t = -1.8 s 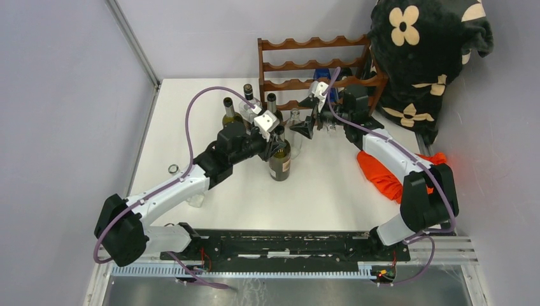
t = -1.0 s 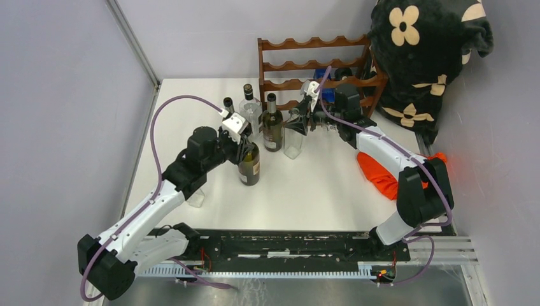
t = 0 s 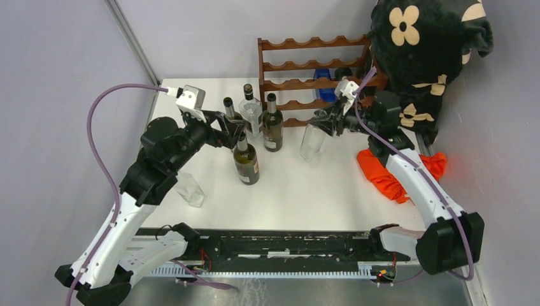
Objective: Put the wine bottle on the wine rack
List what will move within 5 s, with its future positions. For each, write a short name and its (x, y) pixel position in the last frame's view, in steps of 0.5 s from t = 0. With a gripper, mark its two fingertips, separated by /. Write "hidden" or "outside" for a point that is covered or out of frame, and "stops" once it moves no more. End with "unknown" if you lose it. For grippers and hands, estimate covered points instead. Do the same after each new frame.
clear empty glass bottle: (314, 139) (335, 165) (335, 165) (334, 165) (333, 164) (324, 173) (314, 186) (308, 191) stops
robot's left gripper: (221, 113)/(245, 122) (303, 151)/(318, 175) (313, 168)/(326, 193) (315, 158)/(328, 180) (319, 176)/(327, 194) (307, 183)/(313, 197) (299, 188)/(301, 203) (292, 189)/(293, 205) (293, 188)/(293, 204) (292, 189)/(292, 205) (297, 172)/(298, 198)
robot's right gripper: (311, 120)/(315, 112) (339, 145)/(345, 140) (342, 148)/(347, 143) (342, 146)/(345, 142) (341, 144)/(344, 142) (342, 143)/(355, 130) (344, 167)/(347, 140) (344, 195)/(340, 172) (339, 198)/(336, 186) (336, 197)/(334, 189) (338, 198)/(338, 191)

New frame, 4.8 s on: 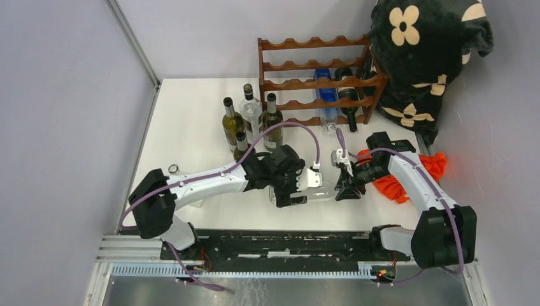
clear empty glass bottle: (305, 193) (315, 185) (321, 167) (319, 155) (318, 144) (320, 138) (318, 133) (314, 126) (310, 119) (306, 109) (303, 101)
orange cloth: (397, 174) (399, 174) (403, 174) (405, 174) (406, 174) (405, 174) (404, 174) (403, 173) (403, 173) (407, 175) (410, 176)
robot's left gripper: (293, 180)/(294, 203) (301, 164)/(305, 191) (306, 143)/(314, 171) (290, 122)/(305, 152) (283, 120)/(301, 148) (279, 116)/(298, 144) (283, 108)/(303, 135) (282, 93)/(304, 120) (273, 67)/(295, 90) (264, 50)/(285, 70) (254, 43)/(275, 63)
robot's right gripper: (335, 198)/(334, 191) (343, 193)/(344, 186) (342, 180)/(345, 173) (343, 167)/(348, 162) (333, 164)/(340, 160) (329, 160)/(336, 157) (327, 157)/(334, 154) (320, 155)/(328, 153) (314, 141)/(321, 140) (303, 131)/(311, 130) (298, 121)/(305, 121)

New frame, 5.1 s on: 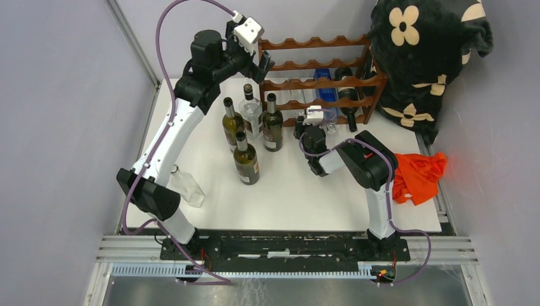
orange cloth: (411, 177) (411, 177) (411, 177) (411, 177) (411, 177) (408, 176) (404, 175) (399, 174) stops
robot's left gripper: (254, 44)/(274, 63) (256, 46)/(277, 65) (256, 47)/(277, 65) (257, 47)/(277, 65) (257, 47)/(278, 65) (257, 50)/(278, 66) (259, 59)/(279, 67) (258, 81)/(274, 79) (266, 89)/(290, 93) (263, 99)/(286, 105) (266, 99)/(281, 103)
robot's right gripper: (298, 119)/(305, 119) (297, 113)/(304, 113) (299, 114)/(306, 114) (297, 112)/(305, 113) (293, 111)/(307, 113) (291, 117)/(311, 116) (293, 128)/(314, 121) (320, 137)/(330, 114) (331, 160)/(340, 138) (332, 166)/(343, 147) (333, 165)/(344, 148)

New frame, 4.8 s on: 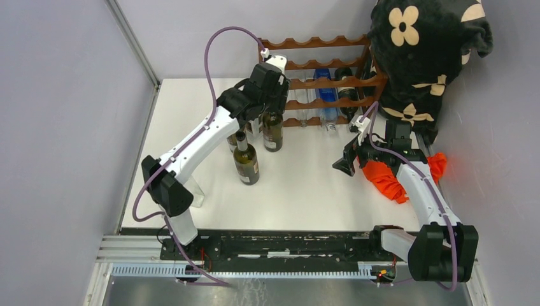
green wine bottle with brown label: (273, 127) (273, 127) (286, 135) (304, 148) (316, 157) (319, 160) (321, 163) (324, 169) (328, 167) (333, 168) (339, 168)
robot's left gripper: (265, 98)/(282, 103) (271, 101)/(279, 103) (283, 112)/(290, 115) (307, 120)/(314, 124) (316, 122)/(323, 126) (318, 124)/(325, 127) (315, 116)/(331, 124) (293, 107)/(314, 118) (284, 123)/(303, 132) (281, 135)/(298, 140) (291, 146)/(304, 147)
robot's right gripper: (333, 165)/(344, 148) (333, 166)/(344, 149) (335, 168)/(342, 143) (317, 163)/(323, 137) (311, 164)/(320, 143) (308, 166)/(316, 148) (309, 169)/(315, 152) (313, 179)/(317, 159) (321, 178)/(322, 155) (326, 181)/(324, 158) (332, 181)/(328, 159)

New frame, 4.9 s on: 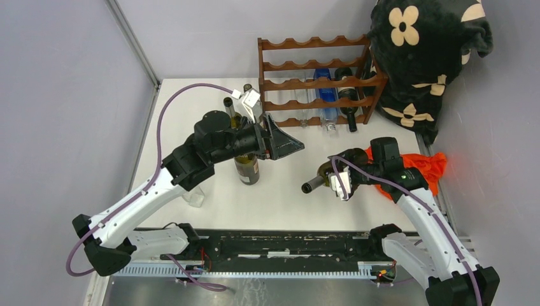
green wine bottle with brown label: (339, 167) (341, 170) (342, 167) (344, 163) (345, 157) (344, 151) (341, 147) (338, 139) (336, 132) (336, 129) (333, 133)
robot's left gripper: (289, 144)/(303, 146) (292, 151)/(307, 152) (303, 160)/(319, 165) (305, 156)/(322, 161) (303, 159)/(319, 164) (301, 159)/(318, 163) (299, 157)/(317, 158) (298, 164)/(318, 165) (309, 166)/(324, 167) (314, 166)/(325, 167) (317, 167)/(323, 168)
robot's right gripper: (331, 181)/(328, 159) (335, 182)/(329, 162) (338, 178)/(330, 158) (340, 173)/(331, 155) (341, 169)/(332, 152) (339, 161)/(329, 145) (336, 158)/(326, 141) (332, 149)/(322, 134) (330, 142)/(320, 127) stops

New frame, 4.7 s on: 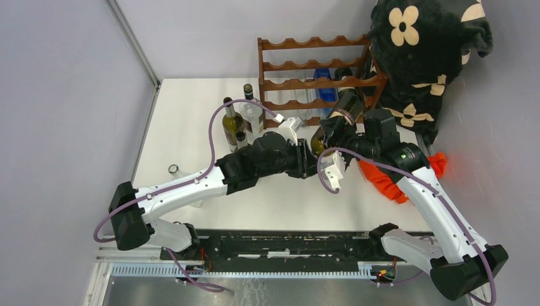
green wine bottle with pale label: (246, 161) (246, 161) (246, 161) (246, 161) (246, 161) (246, 161) (248, 161) (274, 156) (338, 146) (364, 139) (367, 138)
green wine bottle with brown label: (336, 129) (331, 136) (319, 143) (308, 165) (296, 177) (289, 185) (286, 188) (286, 186) (286, 178) (285, 161) (285, 151)
robot's left gripper: (317, 166)/(324, 167) (312, 172)/(318, 174) (300, 177)/(306, 179) (282, 193)/(288, 197) (266, 202)/(271, 208) (256, 209)/(260, 215) (253, 211)/(257, 217) (253, 211)/(257, 217) (256, 204)/(261, 210) (259, 185)/(267, 189) (263, 178)/(270, 181)
robot's right gripper: (328, 140)/(319, 123) (327, 147)/(316, 129) (324, 163)/(316, 143) (307, 166)/(307, 133) (288, 139)/(293, 113) (260, 152)/(260, 125) (235, 155)/(234, 139) (266, 134)/(267, 126) (335, 123)/(340, 117) (364, 114)/(370, 109) (363, 120)/(380, 107)

